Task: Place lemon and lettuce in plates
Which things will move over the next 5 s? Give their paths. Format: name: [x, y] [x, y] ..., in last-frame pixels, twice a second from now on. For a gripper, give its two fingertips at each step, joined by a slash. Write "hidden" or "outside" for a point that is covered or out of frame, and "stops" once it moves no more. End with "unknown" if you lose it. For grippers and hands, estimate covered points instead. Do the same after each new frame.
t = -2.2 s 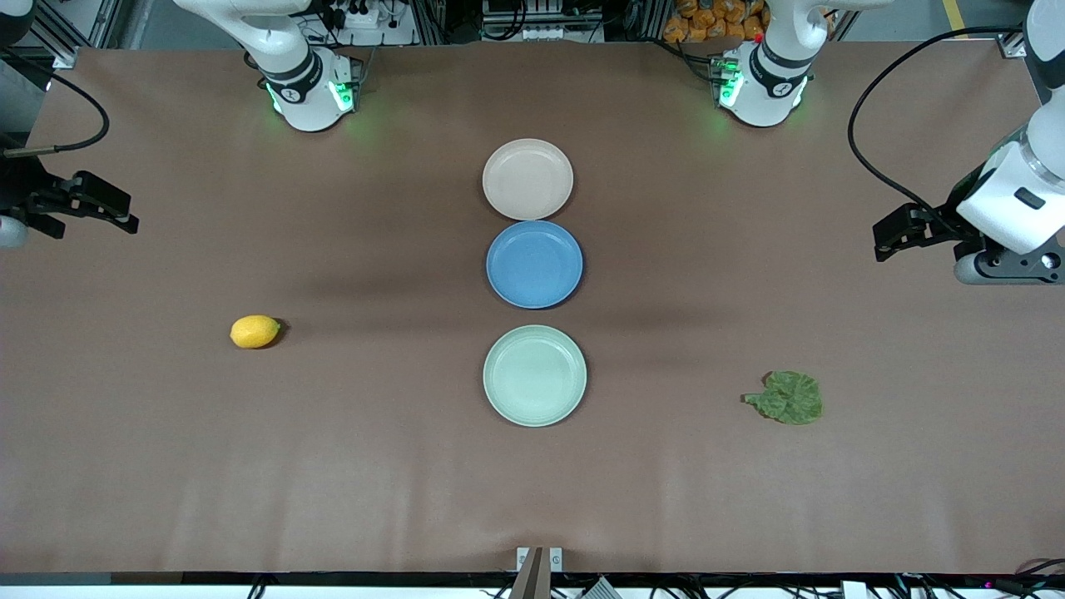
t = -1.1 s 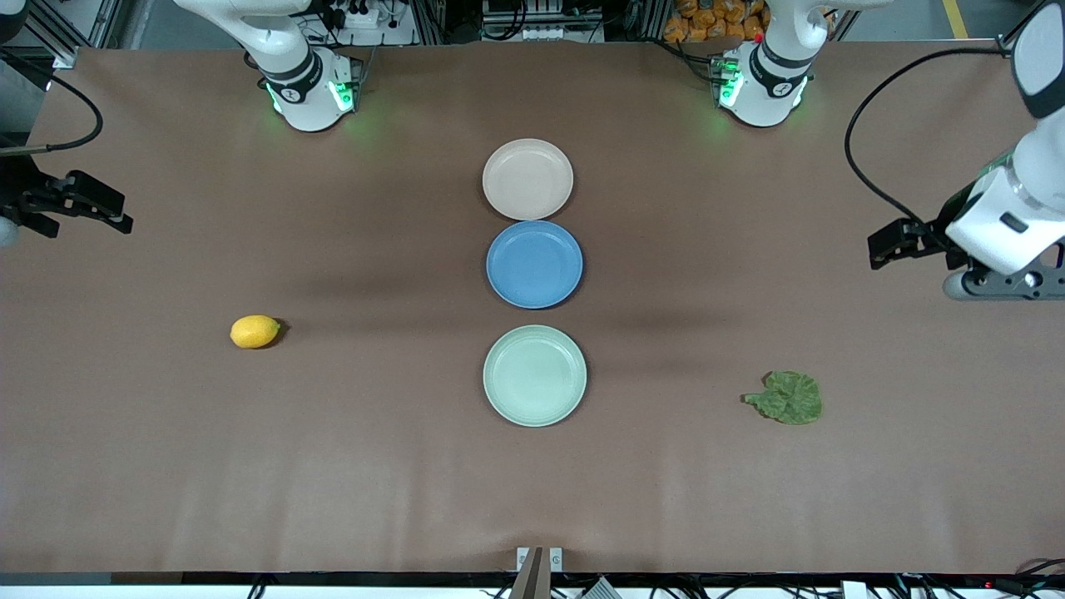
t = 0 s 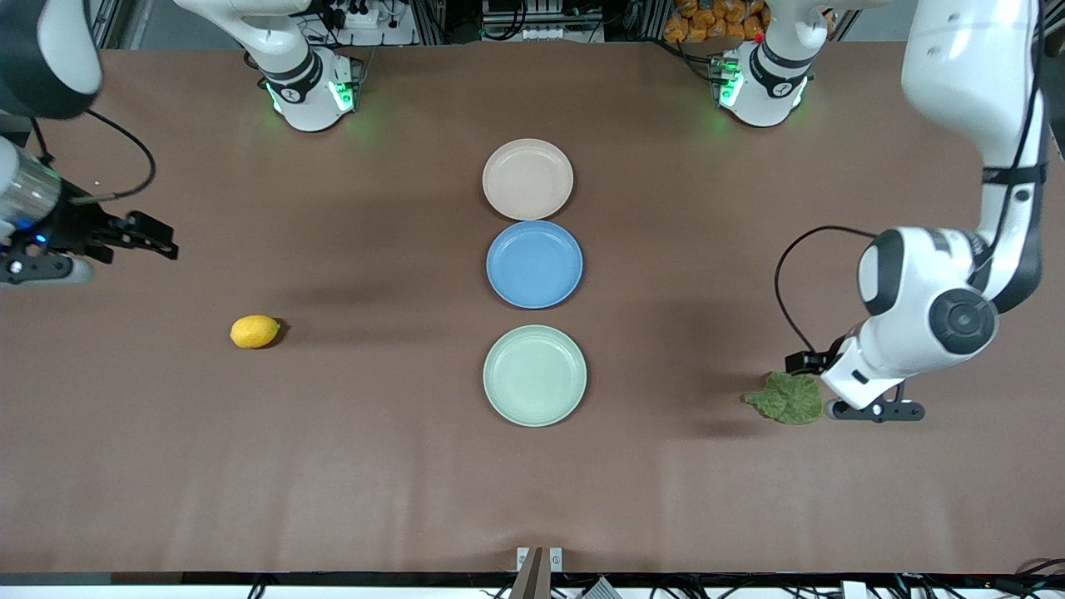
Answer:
yellow lemon: [255, 331] [255, 331] [255, 331] [255, 331] [254, 333] [253, 334] [252, 334] [251, 333] [267, 319] [314, 293] [387, 257]
green lettuce leaf: [787, 398] [787, 398] [787, 398] [787, 398] [777, 405] [768, 412] [739, 409] [698, 400] [648, 384] [592, 364] [560, 366]
robot's left gripper: [794, 372]/[845, 372] [780, 392]/[825, 389] [766, 401]/[810, 398] [765, 404]/[800, 402] [775, 407]/[778, 407] [756, 416]/[759, 416] [723, 412]/[726, 412] [686, 404]/[689, 404] [636, 384]/[638, 384] [579, 364]/[582, 363] [545, 368]/[550, 366]
robot's right gripper: [115, 259]/[175, 254] [172, 292]/[227, 285] [202, 315]/[252, 302] [200, 332]/[243, 308] [220, 340]/[255, 310] [229, 351]/[259, 316] [233, 349]/[258, 321] [233, 346]/[259, 320] [247, 330]/[277, 307] [289, 300]/[322, 282] [368, 257]/[402, 246]

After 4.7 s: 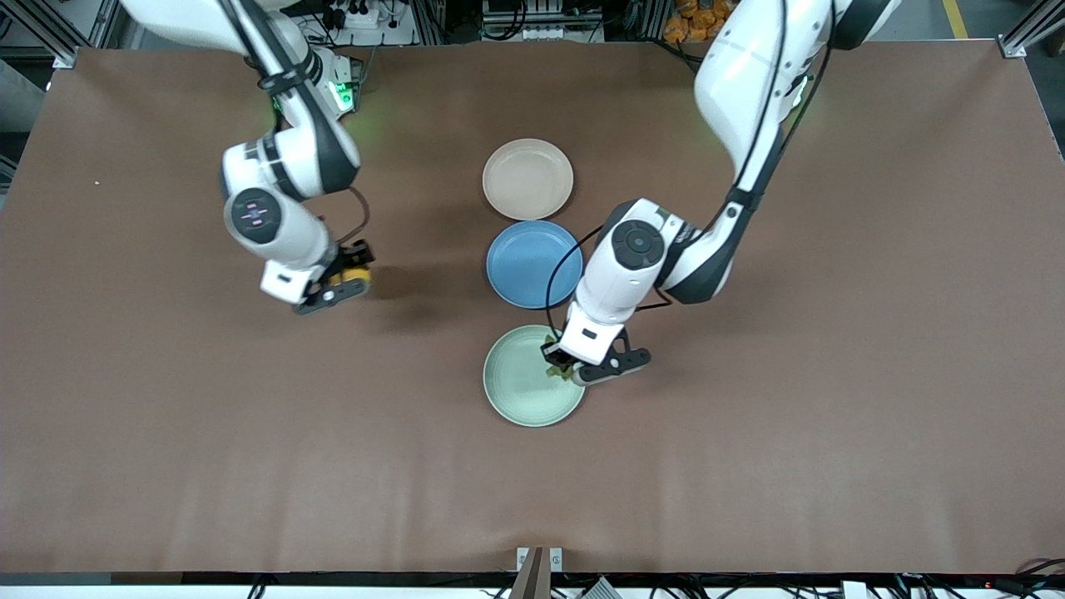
yellow lemon: [349, 276] [420, 240] [475, 197] [515, 179] [525, 179] [516, 184] [503, 189] stops
green lettuce leaf: [569, 359] [553, 371] stops
robot's left gripper: [562, 367]/[564, 366] [529, 370]/[549, 364] [553, 376]/[598, 360] [645, 366]/[698, 352] [738, 338]/[797, 327] [820, 286]/[884, 278] [853, 258]/[918, 250] [853, 255]/[919, 246] [875, 250]/[941, 241] [886, 246]/[953, 238] [887, 244]/[956, 239]
robot's right gripper: [327, 280]/[362, 266] [397, 237]/[432, 230] [454, 193]/[489, 190] [499, 171]/[534, 173] [506, 178]/[544, 185] [506, 185]/[546, 194] [471, 230]/[511, 241] [454, 242]/[495, 253] [400, 279]/[441, 292] [333, 304]/[375, 314] [284, 303]/[329, 306]

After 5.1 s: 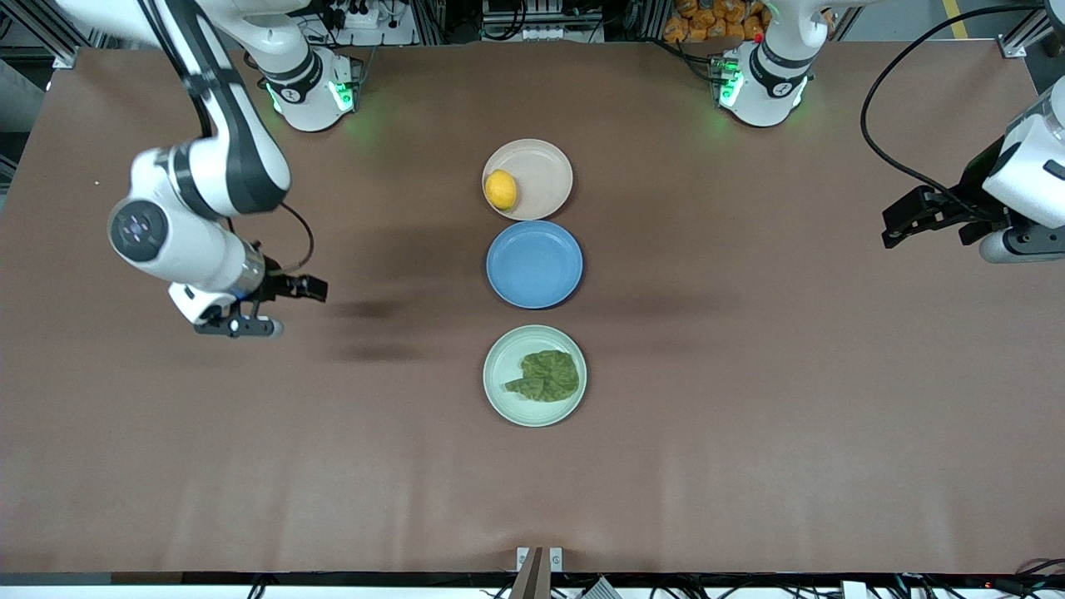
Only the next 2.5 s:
robot's right gripper: [276, 296]/[323, 297] [222, 279]/[275, 270] [151, 284]/[211, 275] [79, 255]/[145, 248] [37, 243]/[109, 237] [38, 234]/[109, 228]

